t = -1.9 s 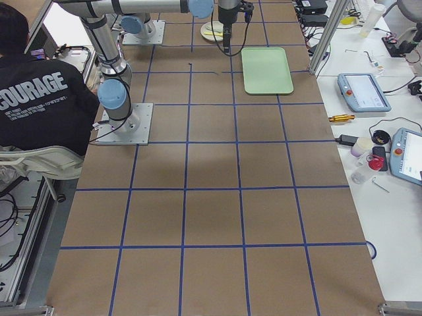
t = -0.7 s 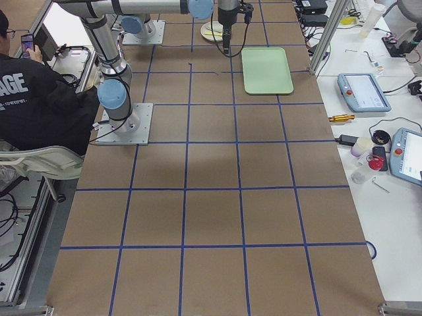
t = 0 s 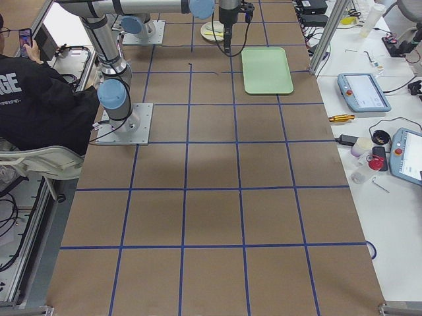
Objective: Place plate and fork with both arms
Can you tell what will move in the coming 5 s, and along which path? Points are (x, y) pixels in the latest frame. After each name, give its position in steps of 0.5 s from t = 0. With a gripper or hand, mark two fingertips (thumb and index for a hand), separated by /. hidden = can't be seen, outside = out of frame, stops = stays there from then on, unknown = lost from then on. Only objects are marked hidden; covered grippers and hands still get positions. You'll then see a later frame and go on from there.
round off-white plate: (216, 31) (216, 31) (216, 31) (216, 31) (216, 31) (220, 33) (226, 37) (240, 48) (254, 59) (266, 69) (266, 72)
yellow plastic fork: (214, 34) (214, 34) (214, 34) (214, 34) (215, 34) (219, 36) (226, 39) (239, 50) (253, 62) (265, 72) (265, 75)
pale green spoon: (214, 30) (214, 30) (214, 30) (214, 30) (215, 30) (219, 31) (225, 35) (238, 46) (252, 57) (263, 67) (263, 70)
robot's left gripper: outside/(225, 0) outside outside/(224, 3) (218, 11)/(217, 18) (215, 20)/(214, 26) (216, 25)/(216, 26) (226, 24)/(226, 24) (245, 31)/(245, 31) (259, 51)/(259, 51) (260, 60)/(260, 60) (260, 63)/(260, 63)

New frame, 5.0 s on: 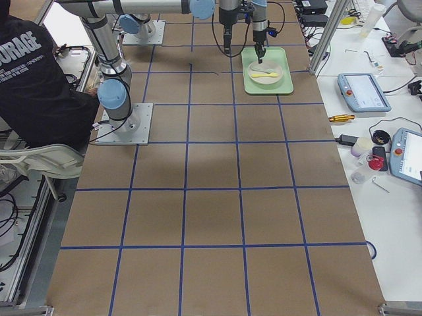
hand on the right: outside outside outside (50, 49)/(56, 45) (43, 66)/(50, 62) (35, 84)/(43, 80) (30, 96)/(37, 91) (27, 102)/(33, 95) (24, 108)/(28, 98) (21, 108)/(25, 98) (19, 107)/(22, 96)
hand on the left: outside outside outside outside outside outside (18, 97)/(19, 99) (12, 98)/(12, 95) (7, 99)/(4, 92) stops
robot's left gripper: (260, 63)/(260, 63) (259, 61)/(261, 62) (258, 44)/(263, 50) (253, 17)/(256, 24) outside/(236, 2) outside outside/(224, 1) stops
robot's right gripper: (228, 41)/(227, 53) (228, 41)/(227, 53) (228, 41)/(227, 53) (228, 42)/(227, 54) (229, 42)/(228, 54) (229, 44)/(229, 56) (244, 54)/(245, 65) (263, 65)/(264, 75) (263, 69)/(264, 78) (260, 72)/(260, 79) (259, 74)/(259, 79)

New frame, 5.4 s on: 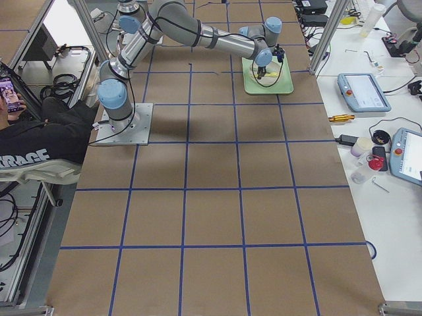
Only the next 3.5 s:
yellow plastic fork: (265, 75) (266, 73) (269, 77) (269, 81) (268, 86) (267, 89) stops
robot's right gripper: (258, 75)/(259, 79) (259, 74)/(260, 77) (265, 75)/(265, 78) (261, 87)/(261, 90) (261, 85)/(262, 91) (259, 72)/(262, 83) (244, 46)/(245, 58) (227, 41)/(227, 52)

